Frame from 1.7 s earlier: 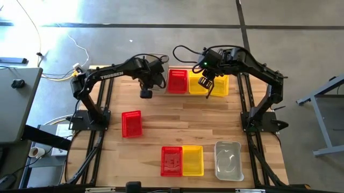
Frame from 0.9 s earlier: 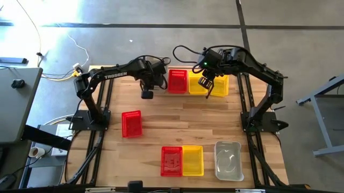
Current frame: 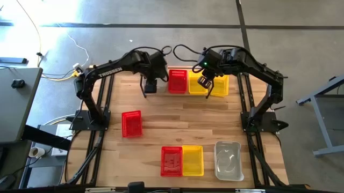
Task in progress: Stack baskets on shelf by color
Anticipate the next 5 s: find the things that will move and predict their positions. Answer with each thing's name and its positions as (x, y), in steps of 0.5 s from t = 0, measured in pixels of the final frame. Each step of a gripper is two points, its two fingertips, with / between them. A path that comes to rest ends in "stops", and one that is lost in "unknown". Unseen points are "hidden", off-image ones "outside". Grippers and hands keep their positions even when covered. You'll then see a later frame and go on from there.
robot's left gripper: (156, 77)/(155, 82) (155, 76)/(156, 81) (151, 80)/(152, 85) (152, 89)/(152, 94) (145, 100)/(146, 104) (139, 109)/(140, 114) (137, 113)/(138, 118) stops
robot's right gripper: (205, 72)/(208, 68) (204, 75)/(207, 71) (203, 79)/(206, 75) (201, 85)/(204, 82) (200, 104)/(202, 100) (208, 128)/(209, 124) (200, 160)/(199, 155) (196, 176)/(195, 171) (196, 177)/(195, 173) (197, 177)/(196, 174) (198, 172)/(198, 172)

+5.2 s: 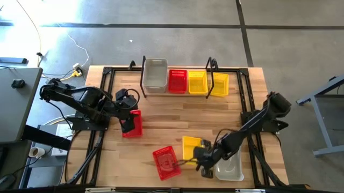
yellow plastic basket: (193, 151) (188, 120) (194, 92) (198, 78) stops
robot's left gripper: (138, 109)/(139, 115) (139, 107)/(140, 112) (139, 102)/(140, 107) (139, 99)/(141, 104) (139, 96)/(141, 101) (139, 97)/(141, 102) (138, 101)/(140, 106) (134, 106)/(135, 111) (133, 124)/(133, 129) (132, 132)/(132, 137) (132, 134)/(133, 138)
robot's right gripper: (197, 163)/(197, 163) (191, 131)/(191, 131) (196, 102)/(196, 102) (203, 88)/(203, 87) (202, 90)/(202, 90) (202, 90)/(202, 90) (202, 91)/(202, 87) (200, 90)/(201, 86) (195, 88)/(197, 84) stops

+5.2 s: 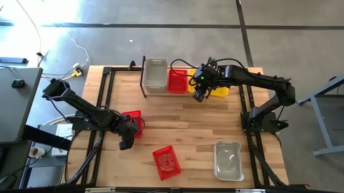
red plastic basket: (132, 124) (134, 123) (144, 118) (159, 95) (167, 71) (174, 67) (177, 73) (177, 75) (177, 77) stops
robot's left gripper: (132, 134)/(133, 138) (133, 137)/(133, 137) (141, 132)/(141, 132) (157, 110)/(157, 110) (167, 83)/(167, 83) (177, 80)/(177, 80) (177, 87)/(177, 87) (176, 90)/(176, 90) (176, 89)/(176, 89) stops
robot's right gripper: (195, 88)/(197, 84) (195, 89)/(197, 85) (195, 88)/(198, 85) (201, 80)/(206, 77) (210, 70)/(215, 68) (214, 67)/(218, 65) stops

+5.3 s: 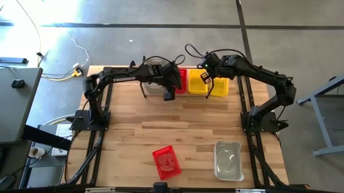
grey plastic tub: (228, 161) (228, 161) (228, 161) (228, 161) (228, 161) (228, 161) (228, 161) (221, 161) (210, 148) (197, 125) (191, 124)
robot's left gripper: (176, 84)/(176, 89) (166, 80)/(166, 85) (157, 96)/(157, 101) (159, 106)/(159, 110) (160, 106)/(159, 111) (162, 103)/(162, 108) (161, 103)/(162, 108) (161, 103)/(162, 108) (161, 103)/(162, 108) (162, 105)/(161, 110) (162, 106)/(161, 111)
robot's right gripper: (212, 71)/(216, 68) (207, 86)/(211, 84) (212, 114)/(215, 112) (223, 134)/(227, 132) (230, 145)/(234, 142) (238, 153)/(242, 151) (236, 156)/(241, 155) (231, 157)/(232, 157) (218, 141)/(218, 141) (207, 119)/(207, 119) (201, 120)/(201, 120)

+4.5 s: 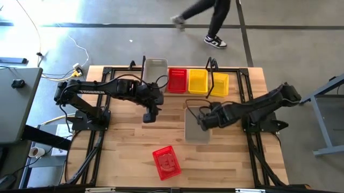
grey plastic tub: (197, 125) (191, 124) (190, 124) (189, 123) (189, 123) (189, 123) (189, 123) (189, 123) (189, 124) (190, 124) (179, 102)
robot's left gripper: (162, 105)/(161, 110) (162, 106)/(161, 111) (162, 106)/(161, 111) (162, 106)/(161, 111) (168, 112)/(167, 117) (180, 125)/(180, 130) (185, 135)/(184, 140) (184, 138)/(183, 143) (183, 139)/(182, 142) (183, 140)/(183, 140) (176, 126)/(176, 126)
robot's right gripper: (207, 119)/(207, 119) (201, 120)/(201, 120) (200, 121)/(200, 121) (198, 120)/(201, 120) (200, 111)/(203, 112) (205, 97)/(208, 97) (209, 98)/(212, 97) stops

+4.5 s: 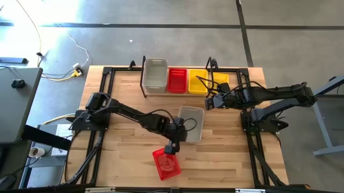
grey plastic tub: (190, 124) (179, 102) (169, 80) (159, 63) (156, 65) (156, 69) (156, 71) stops
robot's left gripper: (183, 140)/(183, 140) (176, 126)/(176, 126) (162, 93)/(162, 93) (152, 80)/(152, 80) (148, 80)/(148, 80) (149, 83)/(149, 83) (150, 84)/(150, 85) (150, 80)/(150, 84) (149, 67)/(150, 73) stops
robot's right gripper: (209, 99)/(212, 99) (209, 99)/(212, 98) (209, 98)/(212, 98) (211, 97)/(214, 96) (212, 97)/(215, 96) (212, 97)/(215, 97) (212, 98)/(215, 97) (215, 94)/(218, 93) (219, 89)/(221, 87) (217, 94)/(218, 90) (221, 96)/(223, 92)

